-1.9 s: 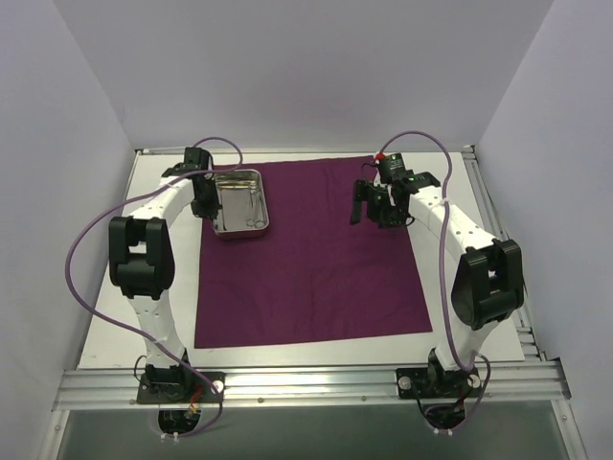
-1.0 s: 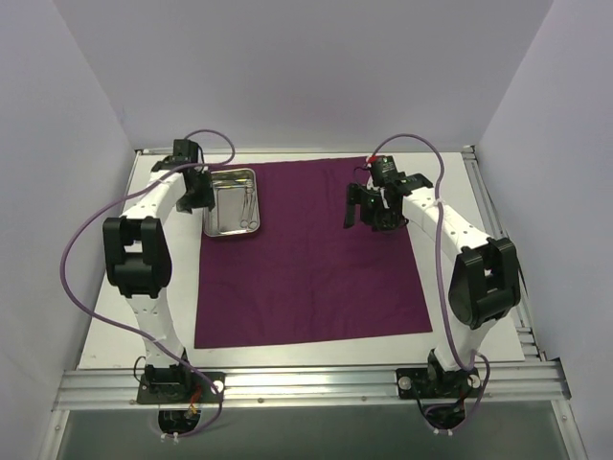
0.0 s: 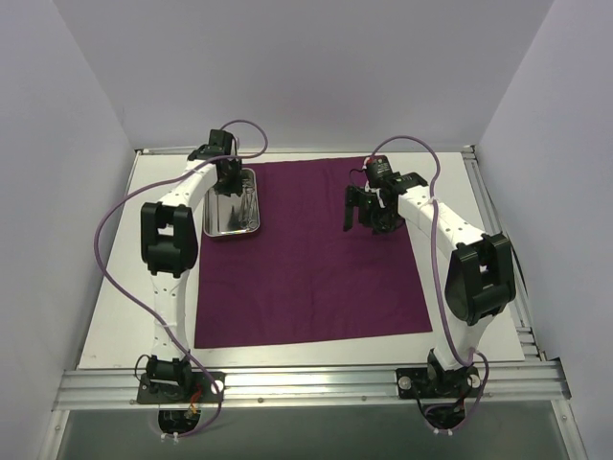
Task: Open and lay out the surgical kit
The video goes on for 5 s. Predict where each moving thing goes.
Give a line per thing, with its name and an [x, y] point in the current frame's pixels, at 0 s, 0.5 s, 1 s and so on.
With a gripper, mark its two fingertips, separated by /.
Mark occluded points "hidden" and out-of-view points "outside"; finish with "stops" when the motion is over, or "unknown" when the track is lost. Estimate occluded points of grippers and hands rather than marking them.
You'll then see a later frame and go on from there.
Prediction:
slim steel tweezers: [244, 202] [244, 202] [249, 200] [256, 196] [266, 195] [284, 206] [291, 209] [296, 215] [301, 223] [304, 229] [297, 221]
left gripper: [224, 196]/[239, 195] [234, 202]/[245, 201] [244, 201]/[250, 199] [255, 197]/[258, 195] [267, 196]/[268, 193] [286, 203]/[287, 200] [291, 204]/[292, 201] [288, 206]/[292, 201] [284, 210]/[291, 201] [279, 213]/[288, 201] [280, 210]/[286, 204]
right gripper: [346, 231]/[374, 234] [346, 233]/[375, 235] [338, 230]/[366, 232] [326, 223]/[352, 224] [312, 217]/[335, 218] [291, 217]/[310, 218] [284, 216]/[301, 218] [288, 225]/[301, 227] [298, 236]/[305, 237] [304, 244]/[308, 244] [294, 235]/[298, 237]

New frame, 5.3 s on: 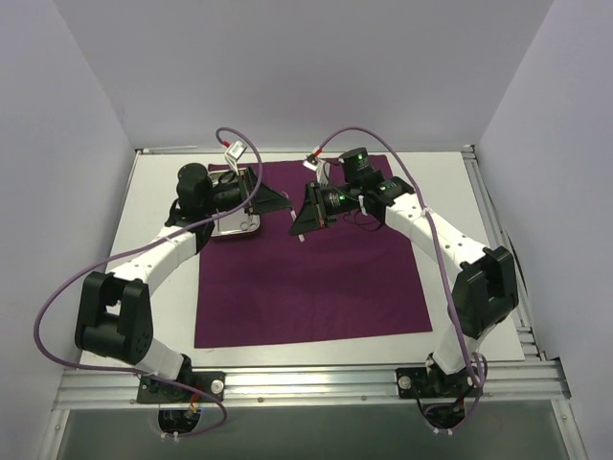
slim steel tweezers: [294, 218] [293, 215] [283, 218] [278, 227] [278, 232] [280, 232] [314, 233] [349, 226] [362, 232] stops
left gripper: [289, 206]/[291, 202] [292, 201]/[294, 198] [275, 208]/[277, 205] [267, 217]/[270, 214] [266, 221]/[269, 218] [261, 226]/[270, 219] [245, 226]/[261, 214] [267, 236]/[279, 227] [270, 231]/[281, 224] [266, 229]/[277, 221] [265, 228]/[276, 220]
right gripper: [290, 232]/[293, 234] [286, 229]/[292, 232] [279, 235]/[291, 236] [276, 239]/[285, 239] [277, 242]/[283, 242] [282, 243]/[286, 243] [314, 240]/[318, 240] [347, 232]/[352, 232] [361, 240]/[365, 240] [366, 242]/[369, 242] [364, 242]/[371, 242]

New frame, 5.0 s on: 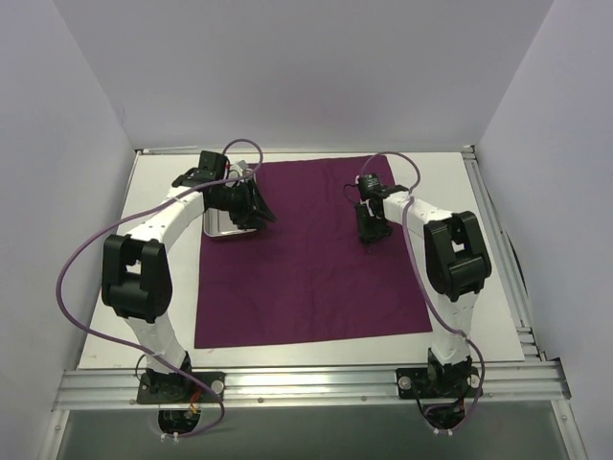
flat-handled steel tweezers: hidden hidden hidden [246, 200] [246, 200] [245, 200] [239, 202] [255, 206] [287, 196] [300, 181] [304, 181]
left gripper: [265, 228]/[276, 219] [254, 219]/[265, 210] [235, 203]/[250, 198] [226, 193]/[242, 191] [236, 194]/[248, 193] [241, 198]/[246, 197] [235, 201]/[239, 200] [255, 199]/[258, 196] [287, 187]/[289, 185] [300, 172]/[302, 169] [303, 172]/[305, 169]
right gripper: [364, 242]/[371, 242] [363, 241]/[373, 241] [359, 226]/[374, 226] [359, 222]/[377, 220] [362, 229]/[380, 227] [364, 229]/[381, 227] [362, 227]/[379, 226] [336, 211]/[352, 211] [295, 208]/[307, 210] [291, 200]/[300, 203] [299, 186]/[303, 189]

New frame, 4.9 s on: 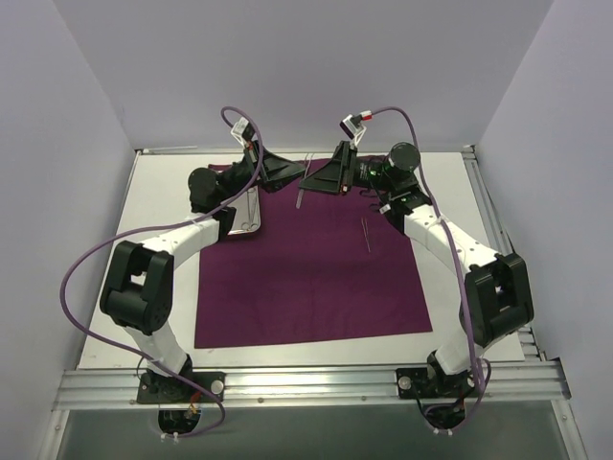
flat-handled steel tweezers: [305, 181] [303, 183] [326, 192] [373, 224] [382, 230] [380, 228] [332, 211] [310, 220] [295, 224] [290, 216] [287, 209]
left gripper: [304, 172]/[306, 169] [301, 178]/[305, 168] [266, 194]/[270, 181] [254, 211]/[266, 199] [255, 216]/[268, 204] [257, 213]/[269, 201] [269, 204]/[281, 196] [281, 205]/[291, 197] [290, 206]/[297, 200] [289, 203]/[292, 199] [287, 197]/[290, 194]
right gripper: [299, 186]/[304, 189] [297, 188]/[301, 190] [321, 196]/[325, 197] [371, 228]/[376, 228] [379, 234]/[384, 234] [377, 232]/[382, 232] [330, 217]/[334, 217] [307, 226]/[312, 226] [292, 229]/[297, 230] [289, 225]/[295, 227] [286, 223]/[294, 225]

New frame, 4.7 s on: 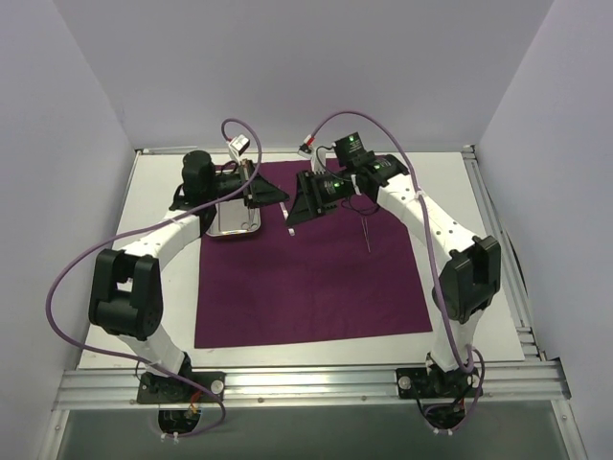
flat-handled steel tweezers: [286, 212] [287, 207] [297, 209] [340, 217] [375, 229] stops
left gripper: [286, 199]/[289, 196] [288, 196]/[291, 193] [274, 198]/[283, 185] [229, 205]/[251, 192] [199, 221]/[231, 211] [197, 222]/[229, 212] [199, 224]/[230, 213] [203, 223]/[232, 214] [213, 214]/[236, 210] [222, 209]/[242, 208] [230, 210]/[253, 209]
right gripper: [286, 223]/[294, 225] [285, 223]/[293, 225] [297, 222]/[301, 224] [339, 229]/[343, 230] [374, 239]/[378, 239] [375, 245]/[379, 245] [374, 245]/[380, 245] [374, 240]/[383, 240] [378, 228]/[389, 228] [381, 223]/[393, 223] [381, 229]/[394, 229]

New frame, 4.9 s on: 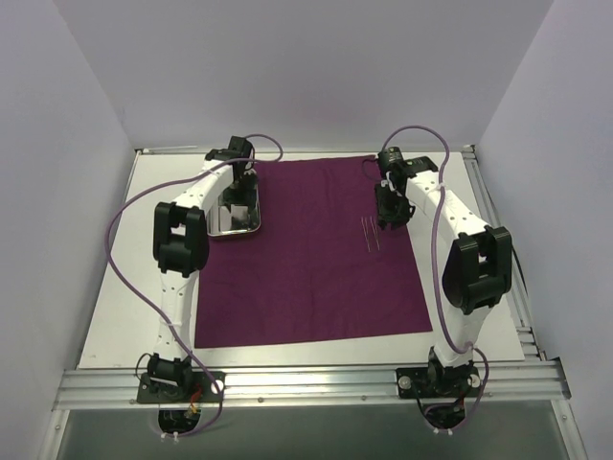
steel ring-handled scissors: [250, 212] [250, 212] [248, 212] [237, 213] [232, 214] stops
left gripper: [229, 210]/[252, 209] [234, 213]/[255, 212] [234, 214]/[251, 214] [230, 215]/[239, 215] [229, 213]/[234, 213] [224, 205]/[236, 203] [218, 193]/[236, 191] [219, 183]/[235, 181] [222, 184]/[236, 181] [224, 184]/[236, 181] [221, 187]/[230, 183]
right gripper: [381, 228]/[394, 228] [381, 232]/[394, 232] [381, 233]/[394, 233] [381, 233]/[393, 233] [378, 229]/[391, 229] [372, 221]/[386, 221] [367, 223]/[382, 222] [363, 227]/[378, 226] [359, 229]/[374, 228] stops

